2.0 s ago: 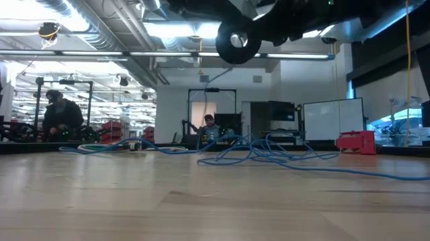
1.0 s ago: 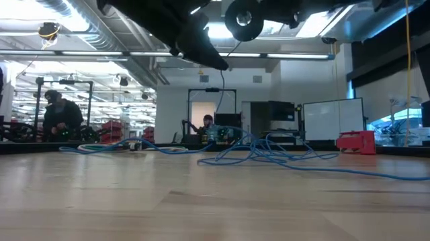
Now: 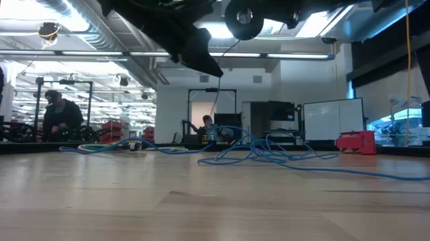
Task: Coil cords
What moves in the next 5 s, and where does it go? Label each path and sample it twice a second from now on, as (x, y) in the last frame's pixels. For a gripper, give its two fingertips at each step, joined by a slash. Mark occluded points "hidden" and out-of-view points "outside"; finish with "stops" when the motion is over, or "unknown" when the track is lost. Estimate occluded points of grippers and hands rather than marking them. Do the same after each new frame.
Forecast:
black spool: (244, 18) (240, 48) (231, 72) (226, 72) (223, 66) (221, 48) (218, 54) (215, 60) (212, 66) (214, 80) (210, 78)
robot's left gripper: (219, 74)/(220, 74) (207, 50)/(208, 50) (214, 43)/(215, 43) (224, 48)/(225, 48) (201, 85)/(205, 85) (193, 96)/(199, 98) (196, 87)/(202, 88) (194, 90)/(194, 91) (177, 73)/(177, 73) (188, 53)/(188, 53) (213, 44)/(213, 44)
robot's right gripper: (249, 13)/(249, 13) (244, 47)/(244, 47) (236, 73)/(237, 73) (233, 68)/(233, 68) (228, 57)/(228, 57) (226, 40)/(226, 40) (220, 34)/(220, 34) (220, 36)/(220, 36) (217, 60)/(217, 60) (220, 76)/(220, 76) (215, 70)/(215, 70)

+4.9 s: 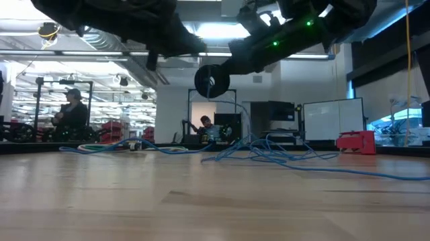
black spool: (212, 81) (203, 64) (202, 33) (213, 16) (220, 15) (223, 44) (216, 75) (214, 79) (214, 73) (214, 68) (214, 65)
robot's left gripper: (207, 46)/(207, 46) (218, 56)/(218, 56) (216, 60)/(216, 60) (215, 63)/(215, 63) (213, 68)/(213, 68) (193, 59)/(193, 59) (194, 51)/(195, 51) (198, 63)/(198, 63) (193, 91)/(196, 89) (219, 112)/(226, 105) (236, 117)/(244, 111)
robot's right gripper: (217, 72)/(217, 72) (206, 55)/(207, 55) (210, 28)/(211, 28) (220, 8)/(221, 8) (226, 6)/(226, 6) (234, 35)/(234, 35) (221, 72)/(222, 72) (218, 69)/(218, 69) (219, 61)/(220, 61) (219, 60)/(220, 60) (218, 56)/(218, 56)

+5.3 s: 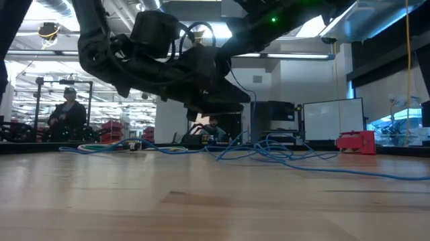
black spool: (214, 64) (214, 64) (216, 53) (227, 40) (238, 36) (236, 50) (233, 63) (229, 71) (221, 67) (222, 72) (225, 75)
blue cord: (273, 149) (274, 149) (273, 149) (272, 150) (270, 150) (269, 149) (267, 149) stops
robot's left gripper: (242, 108)/(249, 101) (258, 112)/(267, 108) (261, 116)/(261, 116) (247, 136)/(247, 136) (238, 134)/(238, 134) (223, 96)/(223, 96) (224, 78)/(224, 78) (242, 57)/(242, 57) (248, 45)/(248, 45) (241, 65)/(241, 65) (202, 85)/(205, 83)
robot's right gripper: (218, 56)/(218, 56) (218, 56)/(218, 56) (218, 55)/(218, 55) (233, 31)/(233, 31) (245, 33)/(245, 33) (259, 63)/(259, 63) (248, 78)/(248, 78) (229, 60)/(230, 60) (225, 62)/(225, 62) (226, 65)/(226, 65) (228, 67)/(228, 67)

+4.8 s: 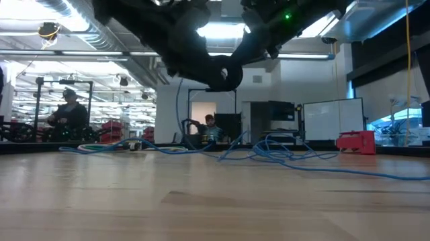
black spool: (224, 74) (226, 76) (226, 77) (226, 77) (226, 78) (228, 80) (230, 81) (229, 73) (228, 64) (227, 56) (228, 46)
blue cord: (265, 149) (264, 150) (270, 150) (273, 150) stops
robot's left gripper: (219, 84)/(223, 82) (181, 101)/(184, 101) (178, 107)/(181, 107) (180, 93)/(184, 91) (179, 94)/(185, 91) (178, 82)/(182, 78) (188, 81)/(192, 76) (209, 76)/(215, 68) (246, 89)/(255, 83) (247, 81)/(257, 75) (253, 68)/(254, 67)
robot's right gripper: (227, 66)/(227, 66) (229, 68)/(229, 68) (229, 69)/(230, 69) (229, 69)/(229, 69) (229, 69)/(229, 69) (230, 71)/(230, 71) (232, 71)/(233, 71) (231, 49)/(231, 49) (230, 46)/(230, 46) stops

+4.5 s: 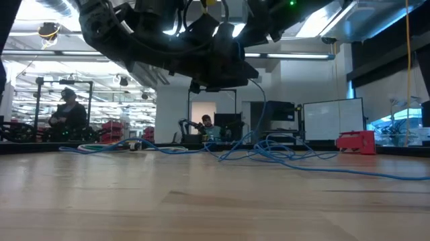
black spool: (227, 56) (228, 46) (228, 37) (228, 25) (236, 12) (247, 4) (246, 11) (253, 29) (259, 48) (247, 64) (232, 63)
blue cord: (274, 148) (274, 147) (274, 146) (274, 146) (274, 146) (272, 146) (269, 145) (267, 145) stops
robot's left gripper: (247, 81)/(257, 75) (253, 68)/(254, 67) (256, 51)/(256, 51) (256, 60)/(256, 60) (255, 71)/(255, 71) (255, 67)/(255, 67) (255, 69)/(255, 69) (231, 74)/(231, 74) (213, 49)/(213, 49) (218, 36)/(218, 36) (221, 28)/(221, 28)
robot's right gripper: (230, 46)/(230, 46) (229, 46)/(229, 46) (224, 35)/(224, 35) (224, 11)/(225, 11) (247, 2)/(247, 2) outside outside outside (259, 38)/(259, 38) (247, 57)/(247, 57) (236, 59)/(236, 59)

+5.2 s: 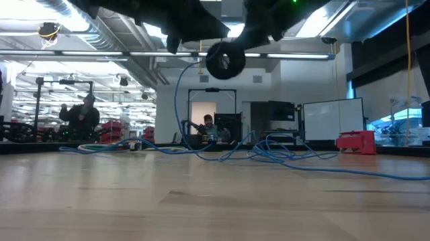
black spool: (225, 60) hidden hidden hidden hidden (241, 58) (219, 52) (208, 33) hidden hidden hidden
robot's left gripper: (228, 33)/(228, 33) (229, 35)/(229, 35) (230, 34)/(230, 34) (227, 46)/(227, 45) (215, 62)/(215, 62) (211, 38)/(211, 38) (220, 36)/(220, 36) (223, 34)/(223, 34) (223, 33)/(224, 32) (217, 50)/(217, 50) (207, 45)/(207, 45)
robot's right gripper: (229, 50)/(229, 50) (216, 13)/(217, 13) outside outside outside (242, 47)/(242, 47) (220, 39)/(220, 39) (211, 14)/(212, 14) outside outside (252, 15)/(252, 15)

